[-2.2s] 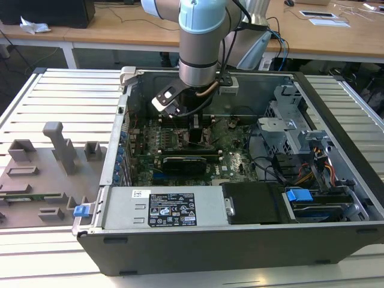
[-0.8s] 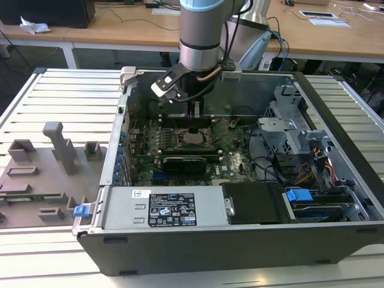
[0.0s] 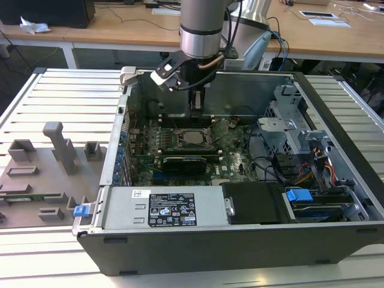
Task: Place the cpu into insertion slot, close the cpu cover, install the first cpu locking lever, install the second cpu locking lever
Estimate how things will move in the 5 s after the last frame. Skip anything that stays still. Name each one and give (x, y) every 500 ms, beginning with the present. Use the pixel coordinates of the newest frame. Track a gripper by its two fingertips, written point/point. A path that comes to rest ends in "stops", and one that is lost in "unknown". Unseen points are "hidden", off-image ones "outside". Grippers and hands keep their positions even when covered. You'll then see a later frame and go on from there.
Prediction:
gripper: (194, 123)/(194, 123) (195, 117)/(195, 117) (195, 115)/(195, 115) (195, 115)/(195, 115) (195, 115)/(195, 115) (201, 115)/(201, 115) (210, 115)/(210, 115) (216, 115)/(216, 115) (223, 115)/(223, 115) (228, 115)/(228, 115) (235, 115)/(235, 115)

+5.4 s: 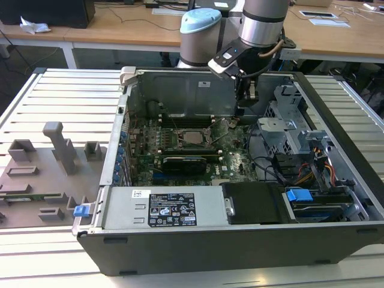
metal CPU socket cover: (218, 131) (218, 131) (218, 131) (218, 131) (218, 131) (216, 130) (214, 130) (213, 130) (211, 129) stops
gripper: (239, 115)/(239, 115) (240, 115)/(240, 115) (240, 119)/(239, 119) (239, 122)/(239, 122) (239, 125)/(239, 124) (235, 127)/(235, 126) (230, 127)/(230, 127) (227, 127)/(226, 127) (223, 127)/(223, 127) (221, 127)/(221, 127) (219, 127)/(219, 127)

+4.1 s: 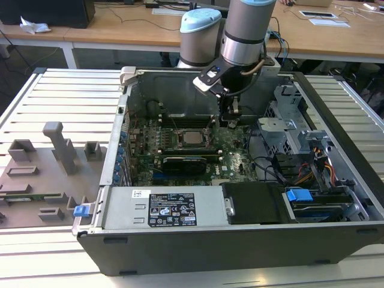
metal CPU socket cover: (211, 129) (209, 129) (208, 129) (207, 129) (202, 132) (197, 135) stops
gripper: (223, 127)/(223, 127) (221, 127)/(221, 127) (218, 127)/(218, 127) (216, 127)/(216, 127) (214, 127)/(214, 127) (213, 127)/(213, 127) (212, 127)/(212, 127) (209, 127)/(209, 127) (206, 128)/(206, 128) (203, 129)/(203, 128) (202, 130)/(202, 130)

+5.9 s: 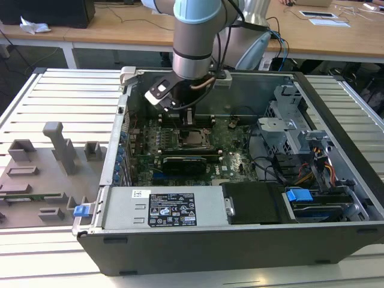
gripper: (185, 137)/(185, 136) (180, 138)/(180, 138) (179, 139)/(179, 138) (183, 138)/(183, 138) (191, 138)/(191, 138) (198, 137)/(198, 137) (198, 135)/(198, 134) (192, 135)/(192, 134) (184, 135)/(184, 135) (176, 135)/(176, 135) (174, 136)/(174, 136)

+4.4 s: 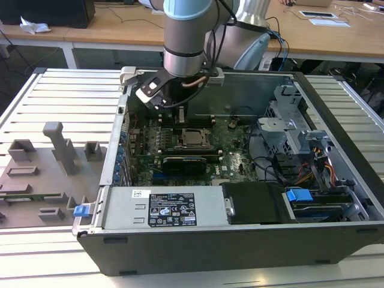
gripper: (178, 135)/(178, 135) (174, 136)/(174, 136) (178, 136)/(178, 136) (179, 137)/(179, 137) (180, 138)/(180, 138) (186, 137)/(186, 137) (187, 137)/(187, 137) (182, 137)/(182, 137) (180, 138)/(180, 137) (183, 138)/(183, 137) (187, 137)/(187, 137)

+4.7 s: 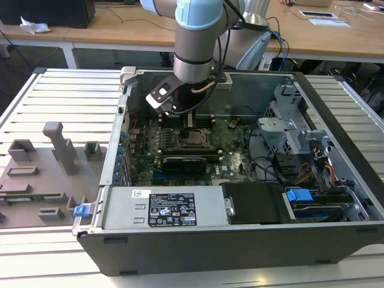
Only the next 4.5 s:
gripper: (185, 138)/(185, 137) (192, 136)/(192, 136) (194, 131)/(194, 131) (194, 124)/(194, 124) (195, 118)/(195, 118) (195, 112)/(195, 112) stops

